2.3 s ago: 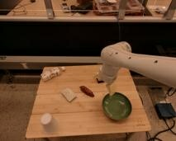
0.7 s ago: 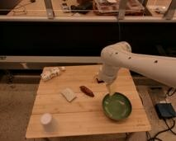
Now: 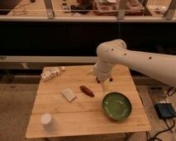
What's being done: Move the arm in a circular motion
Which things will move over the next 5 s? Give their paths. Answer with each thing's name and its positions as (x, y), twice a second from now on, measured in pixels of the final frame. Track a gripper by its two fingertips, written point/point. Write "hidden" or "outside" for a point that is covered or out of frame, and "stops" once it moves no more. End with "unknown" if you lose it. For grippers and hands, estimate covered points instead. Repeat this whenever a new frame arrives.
robot's right gripper: (103, 90)/(88, 76) (84, 80)/(69, 67) (97, 69)/(86, 55) (115, 72)/(107, 58) (121, 86)/(111, 70) (101, 101)/(86, 86) (78, 101)/(62, 86) (91, 77)/(80, 63) (108, 73)/(100, 58) (116, 81)/(107, 66) (115, 96)/(101, 81)

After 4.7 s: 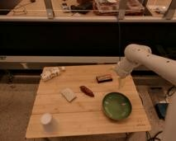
robot's right gripper: (118, 87)/(107, 72) (107, 101)/(92, 86) (77, 105)/(57, 93) (76, 86)/(59, 75) (107, 72)/(96, 59) (125, 77)/(115, 63) (120, 97)/(106, 82) (92, 111)/(72, 98) (70, 97)/(51, 85) (91, 79)/(78, 67) (113, 75)/(104, 61)

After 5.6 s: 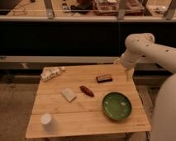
robot's right gripper: (126, 77)/(114, 63) (103, 101)/(85, 88) (74, 111)/(50, 102) (74, 88)/(56, 79) (95, 72)/(81, 62) (110, 65)/(98, 56) (115, 79)/(103, 67) (111, 103)/(97, 89) (92, 100)/(75, 88) (84, 91)/(66, 82) (88, 74)/(73, 64)

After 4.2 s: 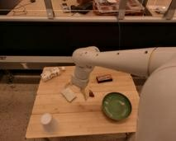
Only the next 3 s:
robot's right gripper: (85, 99)/(66, 88) (85, 83)/(69, 73) (94, 72)/(80, 62) (110, 80)/(98, 68) (110, 90)/(96, 78) (98, 100)/(80, 90) (80, 94)/(60, 86)

